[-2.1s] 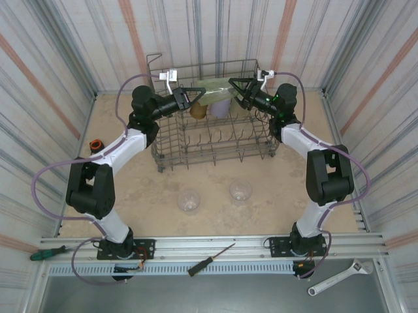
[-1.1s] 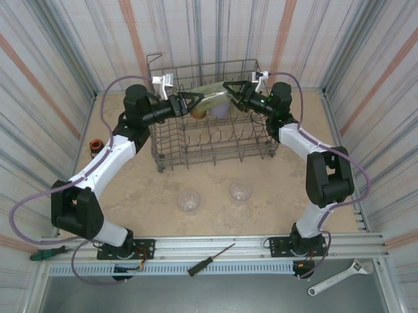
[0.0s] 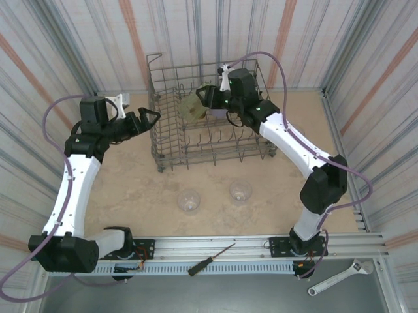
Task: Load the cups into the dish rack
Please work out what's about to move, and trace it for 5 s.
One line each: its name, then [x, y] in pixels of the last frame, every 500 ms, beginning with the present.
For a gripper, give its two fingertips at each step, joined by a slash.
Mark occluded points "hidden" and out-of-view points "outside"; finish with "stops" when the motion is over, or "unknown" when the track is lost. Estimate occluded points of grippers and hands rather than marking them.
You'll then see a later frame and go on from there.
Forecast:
green translucent cup: [195, 106] [195, 110] [199, 112] [200, 113] [200, 117] [200, 120] stops
robot's left gripper: [143, 124]/[159, 116] [138, 135]/[156, 129] [139, 141]/[157, 134] [139, 143]/[157, 136] [139, 144]/[157, 136] [140, 144]/[157, 136] [139, 144]/[157, 136] [138, 143]/[156, 134] [134, 143]/[153, 133] [129, 146]/[149, 136] [123, 150]/[143, 138]
robot's right gripper: [198, 92]/[212, 93] [188, 96]/[204, 94] [194, 99]/[210, 96] [197, 99]/[213, 96] [194, 103]/[209, 100] [194, 108]/[208, 105] [193, 107]/[208, 105] [186, 111]/[205, 107] [186, 105]/[208, 101] [196, 116]/[219, 113] [219, 127]/[241, 125]

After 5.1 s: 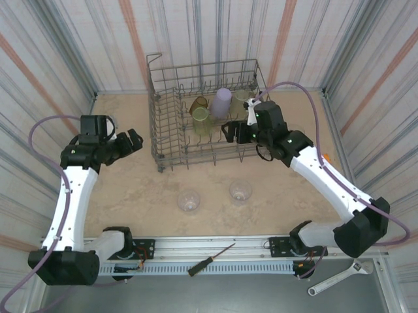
small clear cup: [94, 181] [94, 181] [94, 181] [94, 181] [94, 181] [94, 181] hidden hidden hidden hidden [121, 152]
robot's left gripper: [120, 152]/[141, 140] [104, 156]/[125, 143] [94, 169]/[113, 152] [88, 176]/[106, 159] [89, 178]/[106, 163] [95, 174]/[103, 166] [98, 171]/[98, 171] [100, 167]/[101, 166] [107, 165]/[107, 165] [115, 159]/[115, 158] [123, 147]/[124, 147]
robot's right gripper: [223, 128]/[245, 126] [230, 131]/[252, 131] [236, 132]/[257, 132] [241, 130]/[262, 130] [242, 129]/[262, 129] [243, 128]/[263, 129] [244, 128]/[264, 128] [242, 126]/[262, 126] [239, 126]/[258, 127] [228, 129]/[248, 130] [217, 127]/[237, 128]

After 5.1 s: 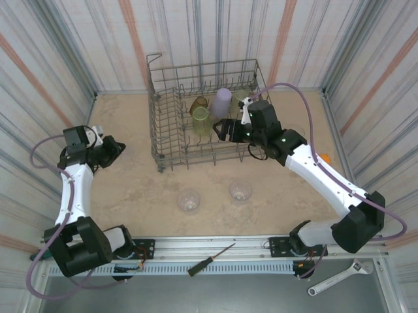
small clear cup: [121, 152] [127, 140] [124, 125] [150, 113] [174, 102] [192, 99] [204, 99] [213, 101] [215, 100] [216, 101] [220, 105]
robot's left gripper: [124, 146]/[125, 146] [128, 135]/[128, 135] [124, 122]/[124, 121] [148, 111]/[149, 111] [175, 101]/[175, 101] [191, 97]/[192, 97] [205, 98]/[205, 97] [213, 99]/[213, 99] [214, 98]/[215, 98] [213, 101]/[216, 99] [206, 105]/[212, 105]
robot's right gripper: [214, 127]/[235, 129] [210, 124]/[230, 126] [212, 120]/[229, 123] [211, 113]/[226, 118] [214, 108]/[226, 115] [217, 104]/[225, 111] [217, 100]/[222, 108] [217, 93]/[220, 102] [219, 94]/[220, 100] [219, 96]/[221, 102] [224, 97]/[228, 103]

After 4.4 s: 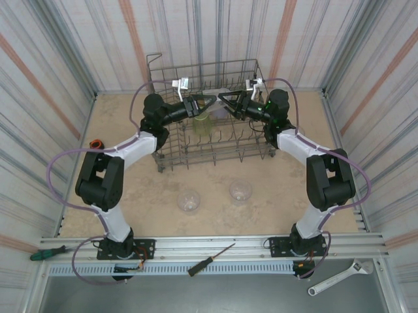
small clear cup: [215, 100] [219, 104] [223, 108] [227, 110] [230, 111] [232, 112] [232, 116] stops
robot's left gripper: [214, 100]/[216, 99] [208, 104]/[213, 103] [192, 109]/[203, 110] [178, 119]/[194, 121] [168, 126]/[187, 129] [165, 130]/[185, 133] [162, 135]/[182, 138] [161, 143]/[181, 144] [161, 148]/[180, 149] [161, 155]/[180, 155] [167, 167]/[186, 166]
robot's right gripper: [219, 96]/[221, 102] [223, 96]/[227, 102] [229, 101]/[238, 105] [229, 102]/[242, 103] [232, 110]/[247, 109] [230, 107]/[243, 106] [229, 114]/[242, 112] [225, 116]/[244, 114] [225, 112]/[246, 110] [230, 116]/[253, 116] [235, 123]/[258, 124]

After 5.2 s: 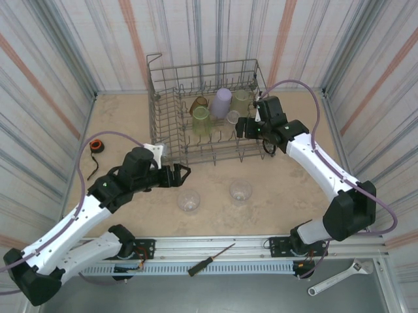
wide clear cup: [189, 201] [189, 201] [189, 201] [189, 201] [189, 201] [189, 201] hidden hidden [202, 160] [206, 136] [205, 116]
robot's left gripper: [170, 171]/[189, 171] [185, 186]/[204, 187] [190, 189]/[208, 190] [189, 189]/[208, 190] [196, 197]/[206, 198] [200, 197]/[201, 197] [201, 189]/[202, 189] [206, 174]/[208, 175] [209, 160]/[211, 160] [210, 130]/[211, 130] [206, 114]/[207, 114]
robot's right gripper: [237, 127]/[259, 128] [241, 133]/[264, 135] [253, 134]/[276, 138] [255, 136]/[278, 140] [255, 138]/[277, 142] [257, 137]/[279, 142] [256, 137]/[278, 142] [255, 139]/[276, 143] [253, 136]/[273, 141] [250, 122]/[267, 128] [242, 112]/[256, 119]

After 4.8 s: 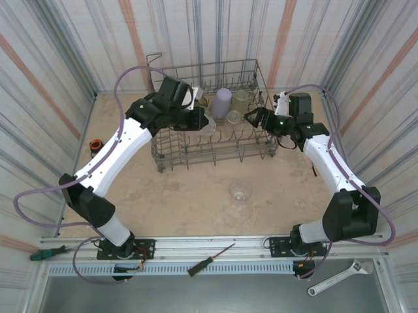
wide clear cup: [204, 125] [207, 104] [210, 89] [213, 80] [216, 80] [215, 82] [214, 84] [212, 89] [200, 97] [188, 109] [176, 121]
robot's left gripper: [206, 123]/[207, 123] [207, 101]/[208, 101] [210, 87]/[211, 87] [210, 79]/[210, 78] [212, 78]/[213, 78] [213, 82]/[213, 81] [211, 85]/[213, 84] [197, 90]/[204, 85] [156, 92]/[171, 84] [136, 107]/[152, 96] [134, 114]/[149, 103]
robot's right gripper: [245, 117]/[261, 124] [237, 105]/[248, 112] [234, 88]/[236, 96] [233, 79]/[230, 87] [224, 78]/[220, 86] [223, 80]/[220, 85] [222, 81]/[220, 86] [219, 87]/[221, 90] [205, 94]/[211, 94] [188, 115]/[196, 107] [175, 124]/[182, 111]

